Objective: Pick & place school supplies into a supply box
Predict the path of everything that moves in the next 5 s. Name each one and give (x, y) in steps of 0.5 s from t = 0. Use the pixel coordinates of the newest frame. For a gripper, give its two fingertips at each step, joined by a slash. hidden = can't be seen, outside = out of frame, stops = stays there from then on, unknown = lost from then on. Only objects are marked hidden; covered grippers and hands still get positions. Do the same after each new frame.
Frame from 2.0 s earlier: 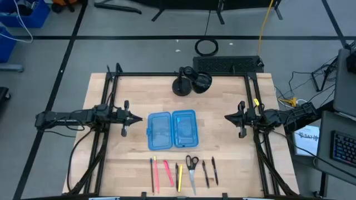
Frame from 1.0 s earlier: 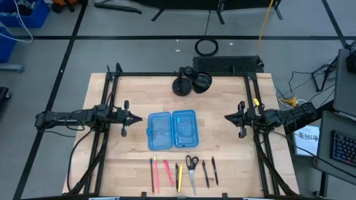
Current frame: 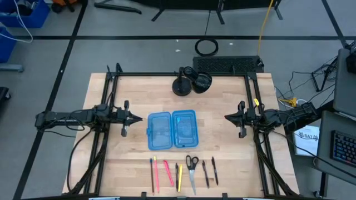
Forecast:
robot's left gripper: (143, 119)/(143, 120) (143, 119)/(143, 120) (143, 119)/(143, 120) (143, 119)/(143, 120) (143, 119)/(143, 119) (142, 116)/(142, 116) (146, 116)/(146, 117) (142, 144)/(142, 144) (144, 158)/(149, 160) (144, 157)/(153, 160) (146, 155)/(154, 158)

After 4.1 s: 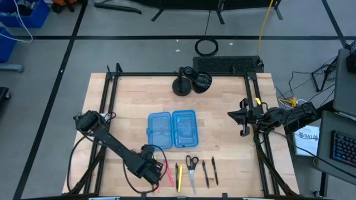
brown pencil with blue eraser: (152, 176) (152, 176) (152, 176) (152, 176) (152, 176) (152, 176) (150, 176) (150, 169) (165, 152) (181, 134) (182, 129)
pink pencil: (156, 174) (156, 174) (156, 174) (157, 174) (162, 172) (165, 171) stops
robot's left gripper: (144, 159)/(151, 162) (144, 156)/(154, 159) (146, 155)/(154, 158) (147, 157)/(154, 160) (146, 160)/(153, 162) (150, 160)/(154, 162) (152, 159)/(153, 160) (153, 155)/(154, 156) (170, 139)/(171, 139) (183, 117)/(183, 117) (182, 112)/(183, 112)

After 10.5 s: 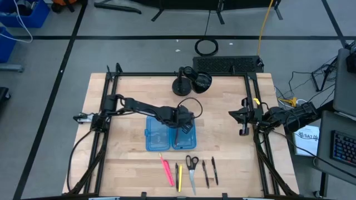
robot's left gripper: (181, 119)/(181, 119) (178, 118)/(178, 118) (180, 118)/(180, 118) (171, 127)/(171, 127) (156, 136)/(156, 136) (146, 140)/(146, 140) (147, 151)/(147, 151) (149, 146)/(149, 146) (156, 155)/(156, 155) (151, 155)/(151, 155) (149, 150)/(149, 150)

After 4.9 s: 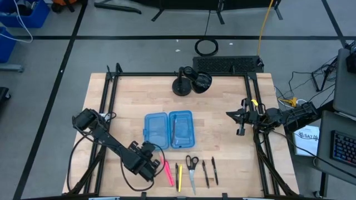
robot's left gripper: (149, 151)/(149, 151) (152, 155)/(152, 155) (162, 164)/(162, 164) (165, 159)/(165, 159) (153, 141)/(153, 141) (155, 139)/(155, 139) (154, 125)/(154, 125) (162, 134)/(161, 136) (161, 142)/(161, 142) (152, 130)/(152, 130) (151, 114)/(151, 115)
robot's right gripper: (226, 114)/(226, 114) (226, 114)/(226, 114) (226, 114)/(226, 114) (226, 114)/(226, 114) (225, 114)/(225, 114) (225, 117)/(225, 117) (221, 118)/(221, 118) (220, 118)/(220, 118) (219, 119)/(219, 119) (217, 121)/(217, 121) (222, 153)/(222, 153)

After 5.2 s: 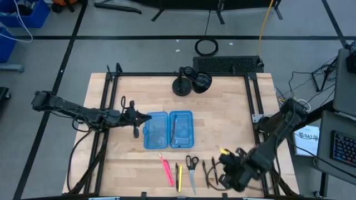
robot's right gripper: (224, 169)/(224, 169) (220, 171)/(220, 171) (210, 174)/(215, 172) (214, 180)/(221, 179) (212, 178)/(219, 177) (222, 182)/(229, 180) (218, 177)/(224, 175) (213, 168)/(219, 166) (213, 167)/(218, 166) (214, 168)/(215, 167) (212, 162)/(213, 162)

